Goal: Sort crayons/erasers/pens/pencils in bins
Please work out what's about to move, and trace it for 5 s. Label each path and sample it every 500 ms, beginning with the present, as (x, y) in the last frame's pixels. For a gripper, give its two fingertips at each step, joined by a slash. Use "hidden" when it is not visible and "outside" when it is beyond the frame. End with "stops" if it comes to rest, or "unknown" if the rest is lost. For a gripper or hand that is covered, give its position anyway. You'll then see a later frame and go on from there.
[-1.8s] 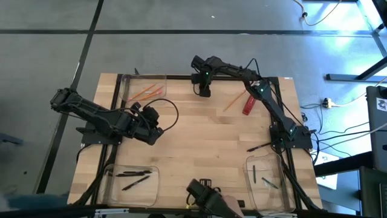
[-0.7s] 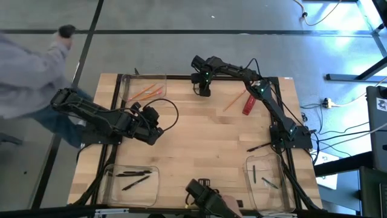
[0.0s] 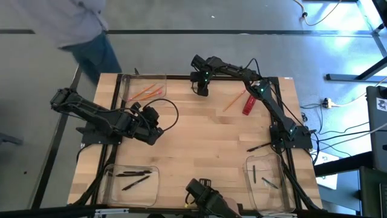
robot's left gripper: (156, 113)/(159, 116) (156, 114)/(159, 117) (156, 114)/(158, 117) (156, 113)/(158, 117) (156, 113)/(158, 117) (159, 114)/(161, 118) (170, 122)/(171, 126) (176, 129)/(177, 133) stops
robot's right gripper: (199, 90)/(199, 89) (201, 91)/(201, 90) (199, 89)/(199, 88) (204, 101)/(204, 100) (212, 114)/(212, 113) (219, 127)/(219, 125) (249, 144)/(249, 143) (265, 170)/(266, 170) (266, 175)/(267, 175) (265, 175)/(268, 173) (263, 172)/(267, 169)

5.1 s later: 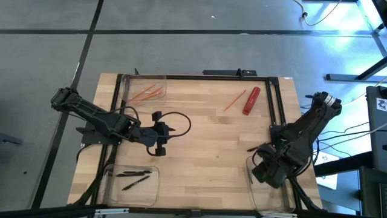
robot's right gripper: (262, 168)/(266, 165) (251, 148)/(255, 144) (244, 136)/(246, 131) (250, 141)/(251, 137) (254, 147)/(254, 142) (251, 150)/(251, 145) (248, 152)/(248, 148) (248, 152)/(248, 148) (249, 152)/(249, 148) (247, 148)/(247, 144) (248, 145)/(252, 143)

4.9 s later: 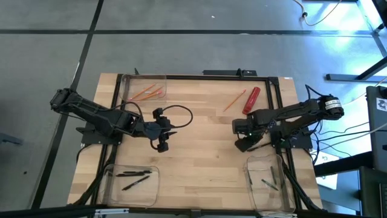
black pen: (259, 147) (259, 147) (259, 147) (258, 146) (256, 145) (254, 143) stops
robot's right gripper: (248, 147)/(252, 144) (251, 148)/(256, 147) (255, 151)/(260, 150) (251, 152)/(255, 151) (247, 151)/(252, 150) (237, 147)/(241, 146) (228, 144)/(230, 141) (239, 147)/(240, 142) (244, 144)/(244, 140) stops

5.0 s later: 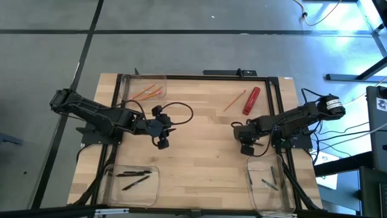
black pen: (252, 142) (244, 139) (243, 137) (243, 137) (243, 137) (243, 137) (243, 137) (242, 136) (242, 138) (231, 135) (218, 126)
robot's right gripper: (244, 141)/(244, 140) (234, 136)/(234, 135) (227, 128)/(227, 128) (232, 127)/(233, 126) (230, 131)/(234, 127) (233, 136)/(237, 131) (233, 138)/(236, 133) (233, 138)/(235, 134) (233, 137)/(234, 135) (224, 132)/(225, 131) (206, 122)/(207, 120)

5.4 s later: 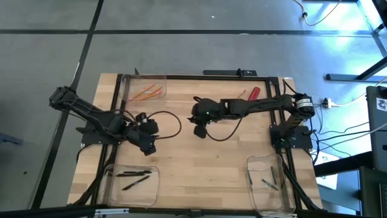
black pen: hidden (181, 128) (176, 128) (172, 128) (172, 128) (172, 128) (172, 128) (170, 129) (159, 133) (149, 157) (144, 177)
robot's left gripper: (158, 132)/(159, 136) (142, 136)/(143, 140) (154, 131)/(155, 135) (165, 128)/(165, 133) (171, 126)/(171, 131) (176, 128)/(176, 133) (176, 129)/(176, 132) (175, 130)/(175, 131) (160, 134)/(160, 135) (134, 164)/(133, 165) (130, 180)/(129, 181)
robot's right gripper: (191, 122)/(192, 120) (176, 127)/(176, 125) (171, 128)/(171, 126) (170, 127)/(170, 124) (170, 127)/(170, 124) (170, 127)/(170, 124) (170, 127)/(170, 124) (171, 128)/(170, 124) (173, 131)/(173, 123) (173, 132)/(173, 124) (177, 141)/(176, 133)

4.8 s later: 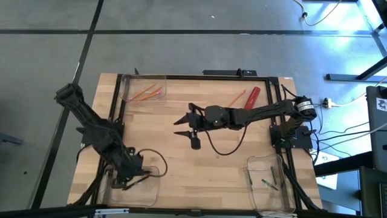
black pen: (145, 173) (142, 179) stops
robot's left gripper: (130, 176)/(130, 177) (129, 182)/(129, 183) (133, 179)/(132, 181) (133, 178)/(132, 182) (135, 176)/(135, 179) (144, 161)/(144, 164) stops
robot's right gripper: (174, 133)/(173, 125) (184, 150)/(181, 143) (184, 150)/(181, 143) (185, 150)/(182, 143) (183, 142)/(182, 134) (199, 122)/(200, 115) (215, 109)/(217, 103) (217, 111)/(219, 105) (224, 112)/(225, 106) stops

